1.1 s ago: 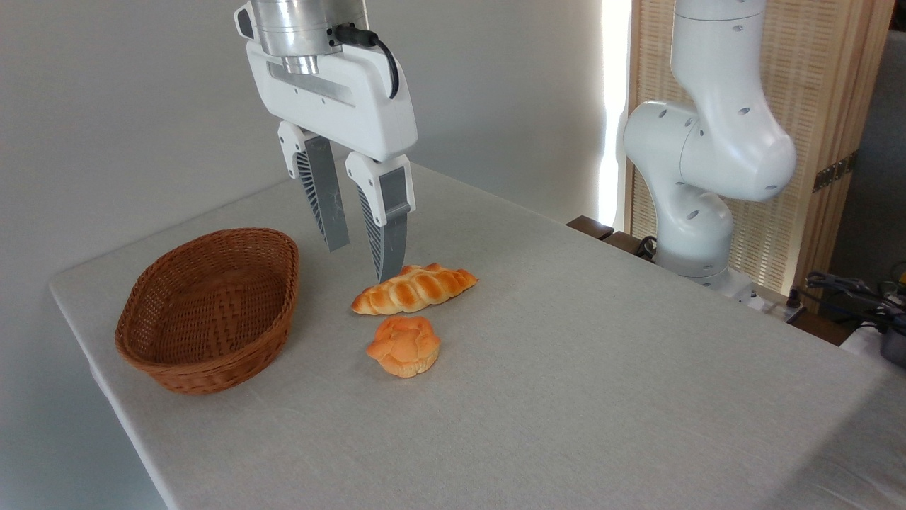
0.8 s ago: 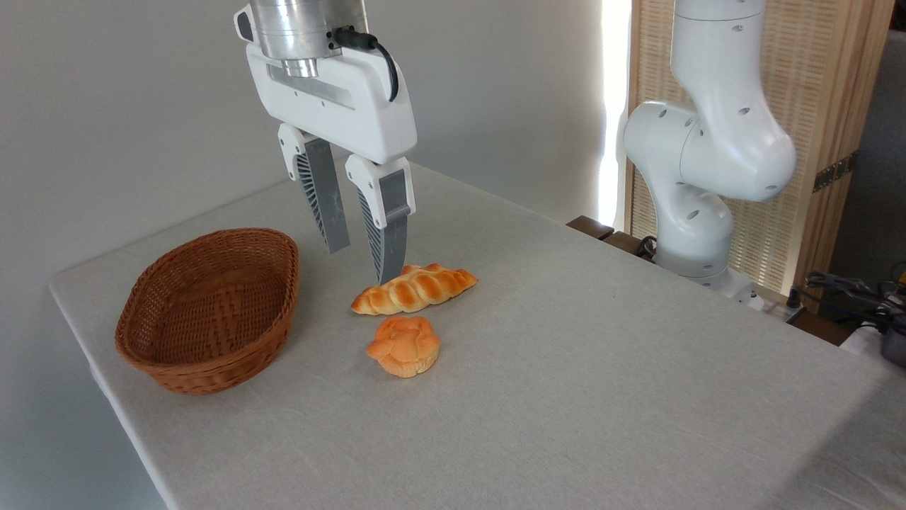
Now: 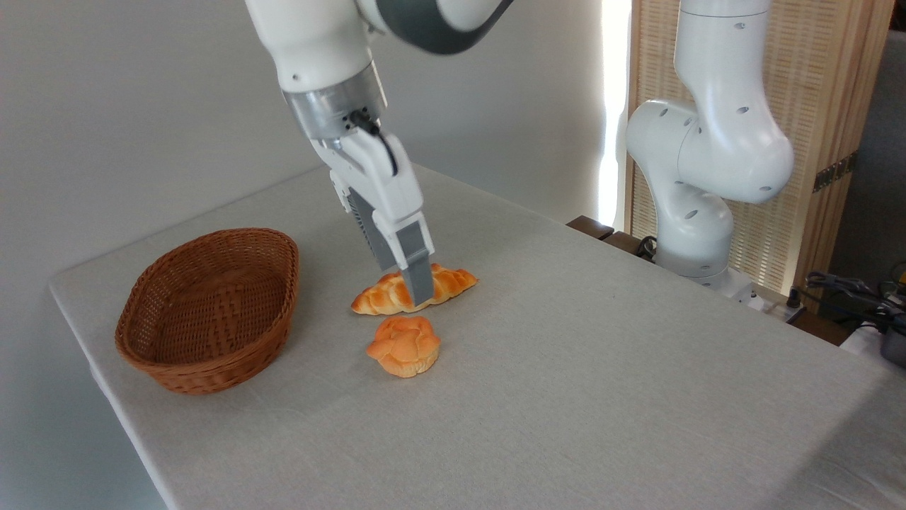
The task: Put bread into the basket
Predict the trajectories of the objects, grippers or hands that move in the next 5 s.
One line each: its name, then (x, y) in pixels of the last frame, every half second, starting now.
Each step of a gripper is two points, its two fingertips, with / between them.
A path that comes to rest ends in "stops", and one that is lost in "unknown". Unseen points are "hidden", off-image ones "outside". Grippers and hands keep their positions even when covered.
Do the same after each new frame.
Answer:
round orange bread bun: (405, 346) (405, 346) (405, 348) (386, 340) (310, 311) (232, 292) (214, 308) (204, 317) stops
white gripper with gray fingers: (389, 269)/(423, 300) (394, 307)/(409, 344) (402, 337)/(413, 363) (384, 327)/(392, 348) (311, 294)/(315, 312) (233, 271)/(235, 294) (208, 276)/(213, 308) (220, 267)/(236, 305) (289, 237)/(327, 275) (307, 229)/(350, 266) (324, 235)/(369, 269)

